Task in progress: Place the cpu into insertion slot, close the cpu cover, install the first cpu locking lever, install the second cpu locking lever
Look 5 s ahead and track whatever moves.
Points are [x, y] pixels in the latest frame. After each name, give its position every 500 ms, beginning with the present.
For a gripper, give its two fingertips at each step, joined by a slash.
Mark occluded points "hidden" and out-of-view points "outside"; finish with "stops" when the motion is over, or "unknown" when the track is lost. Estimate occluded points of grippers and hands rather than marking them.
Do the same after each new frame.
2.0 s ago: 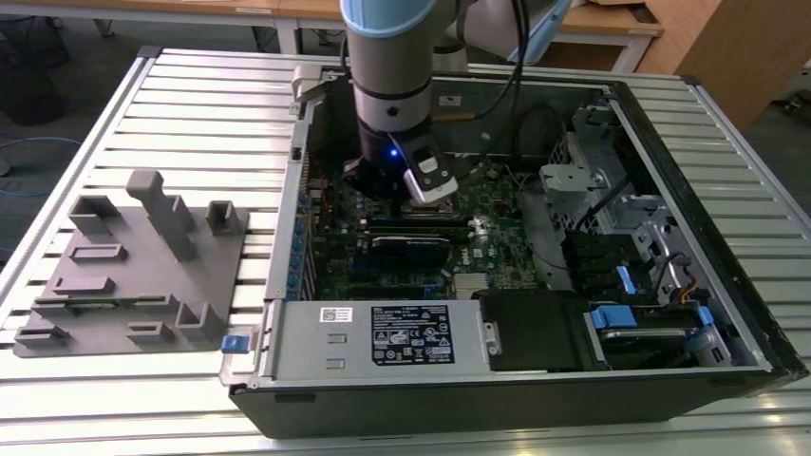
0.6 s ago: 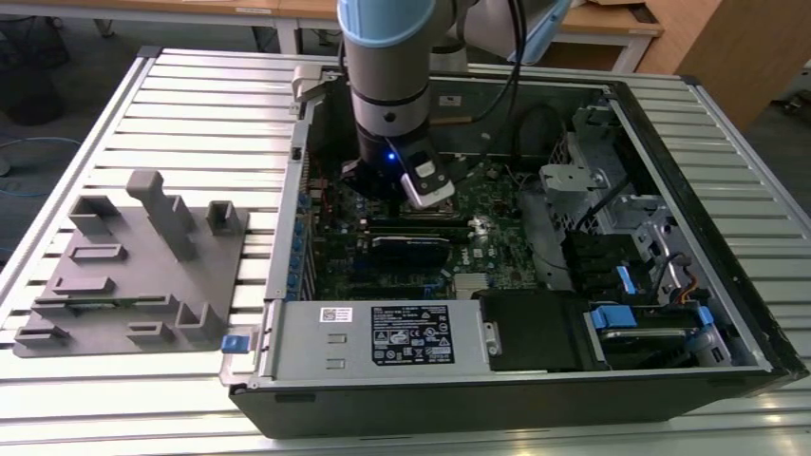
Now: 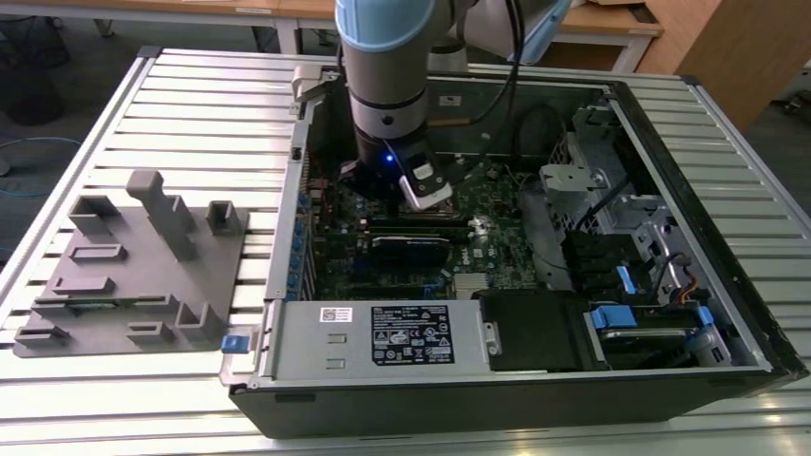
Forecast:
gripper: [396, 221]/[396, 221] [394, 221]/[394, 221] [393, 222]/[392, 222] [393, 222]/[393, 222] [393, 218]/[393, 218] [393, 213]/[393, 213] [394, 212]/[393, 212] [401, 212]/[401, 212] [414, 212]/[413, 212] [421, 208]/[420, 208] [422, 201]/[422, 201]

